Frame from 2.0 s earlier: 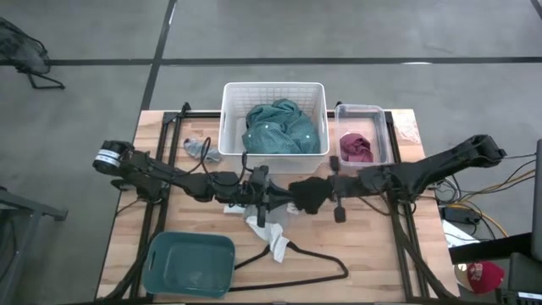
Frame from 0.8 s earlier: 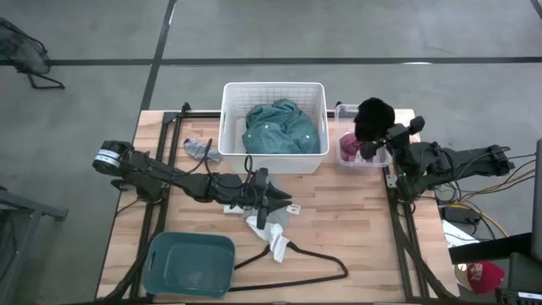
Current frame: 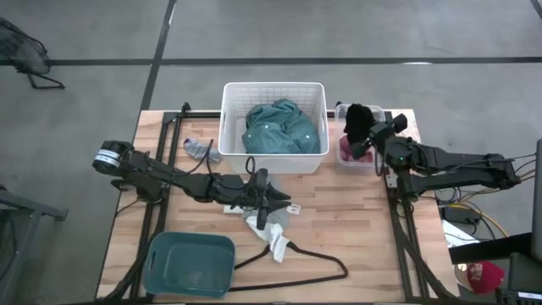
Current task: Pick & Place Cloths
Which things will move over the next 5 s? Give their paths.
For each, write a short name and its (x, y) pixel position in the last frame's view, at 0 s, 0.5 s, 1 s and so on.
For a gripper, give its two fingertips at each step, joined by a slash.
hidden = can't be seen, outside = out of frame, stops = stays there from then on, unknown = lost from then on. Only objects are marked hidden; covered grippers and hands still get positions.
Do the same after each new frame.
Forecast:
black cloth: (358, 125) (352, 141) (354, 143) (356, 144) stops
robot's left gripper: (291, 197)/(291, 202) (286, 201)/(287, 206) (280, 203)/(281, 208) (280, 203)/(281, 208) (280, 203)/(281, 208) (280, 203)/(281, 207) (280, 203)/(281, 208) (278, 216)/(278, 221) (280, 225)/(280, 231) (274, 222)/(275, 233) (274, 225)/(275, 233)
robot's right gripper: (359, 121)/(364, 117) (347, 128)/(362, 118) (357, 126)/(373, 117) (365, 147)/(377, 140) (364, 161)/(373, 155) (365, 144)/(372, 139) (364, 153)/(365, 152) (359, 146)/(359, 146) (354, 153)/(354, 153) (347, 160)/(347, 160) (345, 161)/(345, 161)

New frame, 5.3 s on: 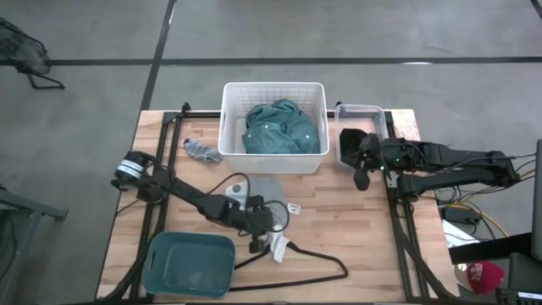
plain white sock: (273, 238) (260, 234) (233, 234) (201, 239) (200, 264) stops
white socks with blue stripes: (242, 198) (242, 198) (242, 198) (242, 198) (242, 198) (242, 198) (242, 198) (242, 198) (242, 198) (245, 201) (250, 209)
robot's left gripper: (275, 229)/(275, 230) (265, 228)/(265, 228) (219, 220)/(219, 220) (194, 238)/(194, 238) (197, 264)/(198, 265) (206, 250)/(212, 257) (240, 207)/(245, 216) (261, 203)/(265, 211) (259, 208)/(263, 216) (263, 216)/(265, 221) (269, 221)/(269, 222)
robot's right gripper: (341, 160)/(341, 160) (329, 175)/(329, 175) (327, 178)/(327, 178) stops

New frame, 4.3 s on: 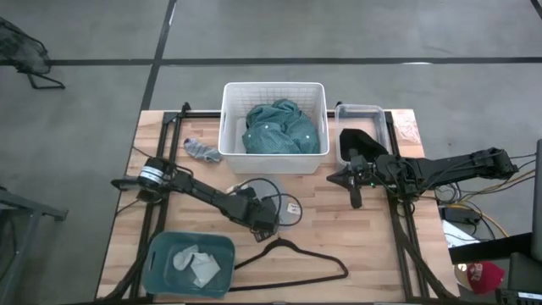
gray cloth with tag: (267, 204) (269, 207) (277, 212) (286, 212) (289, 207) (295, 209) (295, 216) stops
white socks with blue stripes: (242, 198) (248, 206) (260, 216) (275, 223) stops
robot's left gripper: (261, 213)/(265, 221) (265, 219)/(265, 220) (272, 211)/(272, 211) (276, 203)/(277, 204) (284, 194)/(284, 195) (290, 199)/(291, 200) (296, 208)/(297, 209) (298, 209)/(298, 210) stops
robot's right gripper: (326, 179)/(326, 179) (326, 179)/(326, 179) (326, 179)/(326, 179) (327, 187)/(327, 187) (332, 204)/(332, 204) (318, 211)/(316, 203) (304, 219)/(300, 202) (288, 227)/(285, 208) (285, 227)/(283, 211) (286, 227)/(284, 217) (291, 218)/(291, 217)

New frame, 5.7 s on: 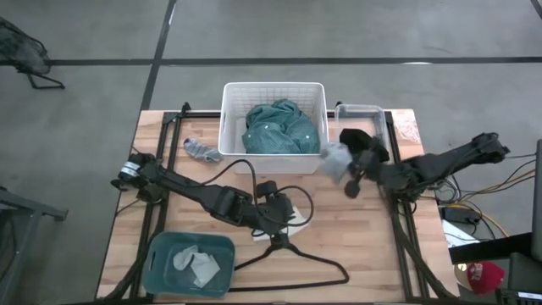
gray cloth with tag: (336, 161) (359, 135) (355, 136) (352, 140) (352, 143) stops
robot's left gripper: (294, 211)/(295, 215) (293, 211)/(295, 215) (291, 212)/(292, 215) (286, 212)/(287, 216) (288, 212)/(289, 216) (287, 214)/(288, 217) (286, 215)/(288, 219) (285, 214)/(288, 225) (284, 217)/(288, 228) (285, 221)/(286, 222) (279, 217)/(279, 218)
robot's right gripper: (334, 160)/(334, 159) (363, 132)/(363, 131) (358, 131)/(363, 128) (353, 133)/(369, 125) (364, 140)/(377, 136) (356, 144)/(365, 139) (345, 155)/(351, 150) (343, 158)/(347, 154) (343, 158)/(345, 156) (343, 158)/(344, 157) (334, 166)/(334, 166)

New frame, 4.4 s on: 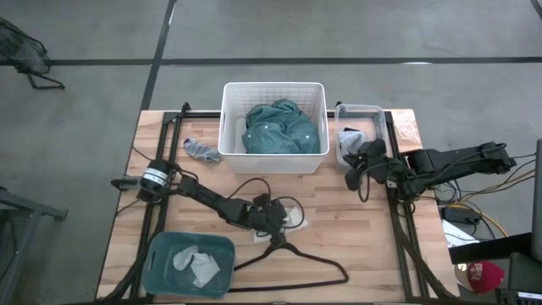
white socks with blue stripes: (280, 224) (280, 219) (252, 238) (216, 264) (212, 265) (208, 265) stops
robot's left gripper: (286, 222)/(286, 223) (283, 217)/(283, 218) (251, 229)/(251, 230) (214, 261)/(214, 262) (202, 262)/(203, 263) (201, 246)/(206, 256) (189, 162)/(198, 167) (182, 141)/(192, 146) (186, 136)/(196, 136) (193, 145)/(201, 147) (195, 145)/(195, 145)
robot's right gripper: (343, 158)/(344, 157) (334, 161)/(334, 161) (337, 198)/(337, 198) (338, 206)/(338, 206) stops

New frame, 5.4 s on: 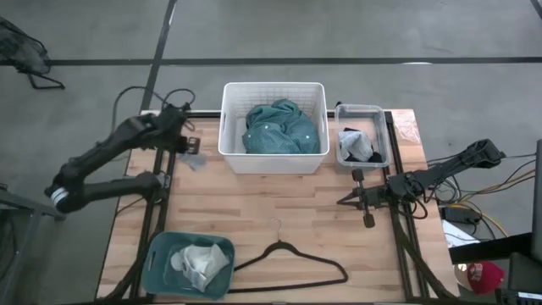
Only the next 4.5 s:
gray striped sock: (192, 156) (204, 187) (215, 219) (214, 247) (213, 265) stops
robot's left gripper: (187, 145)/(187, 145) (193, 162)/(193, 162) (215, 207)/(215, 207) (208, 259)/(208, 259) (208, 257)/(212, 263) (220, 207)/(222, 215) (237, 203)/(237, 203) (217, 189)/(217, 189) (211, 196)/(210, 197) (208, 191)/(208, 192)

